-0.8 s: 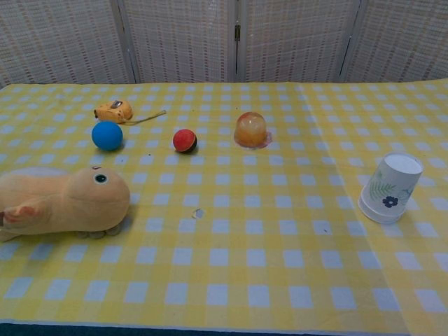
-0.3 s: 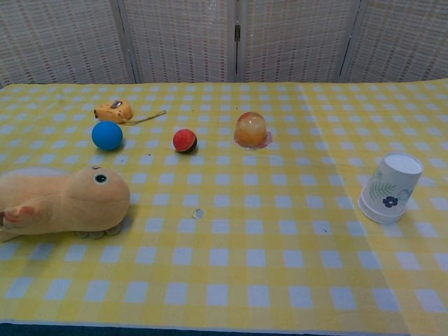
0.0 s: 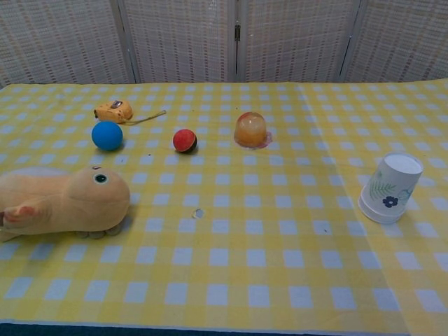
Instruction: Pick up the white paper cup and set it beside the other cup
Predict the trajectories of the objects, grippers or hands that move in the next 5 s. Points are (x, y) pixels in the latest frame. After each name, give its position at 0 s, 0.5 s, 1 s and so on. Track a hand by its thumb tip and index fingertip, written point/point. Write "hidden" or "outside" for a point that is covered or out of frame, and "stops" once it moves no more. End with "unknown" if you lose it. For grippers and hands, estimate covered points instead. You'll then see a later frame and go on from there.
white paper cup with fern and blue flower: (392, 186) (392, 186) (392, 186) (392, 186) (392, 186) (392, 186) (392, 172) (386, 155) (374, 168) (364, 174) (363, 173)
white paper cup with teal flower and text: (389, 192) (389, 192) (389, 192) (389, 192) (389, 192) (388, 193) (388, 179) (381, 163) (369, 176) (359, 182) (357, 182)
five-fingered robot hand: outside (447, 154)/(445, 106) (440, 178)/(391, 133) (427, 182)/(383, 146) (423, 179)/(383, 152) (419, 177)/(382, 156) (421, 163)/(385, 143) (418, 145)/(382, 125) (404, 156)/(369, 137) (394, 160)/(359, 143) (393, 161)/(359, 143)

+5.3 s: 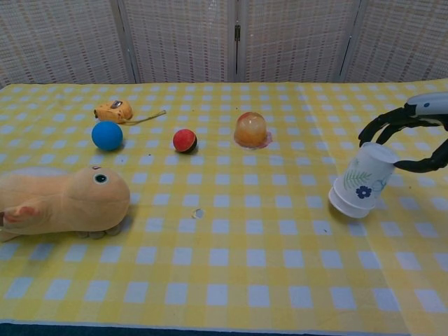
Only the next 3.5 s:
white paper cup with fern and blue flower: (365, 176) (376, 160) (377, 150) (370, 123) (326, 158) (311, 178) (313, 184) (312, 187)
white paper cup with teal flower and text: (359, 186) (367, 173) (356, 188) stops
five-fingered robot hand: (394, 165)/(360, 146) (406, 148)/(370, 129) (405, 140)/(370, 120) (405, 108)/(365, 89) (353, 145)/(319, 127) (332, 166)/(302, 149) (335, 167)/(304, 147) (344, 154)/(306, 118)

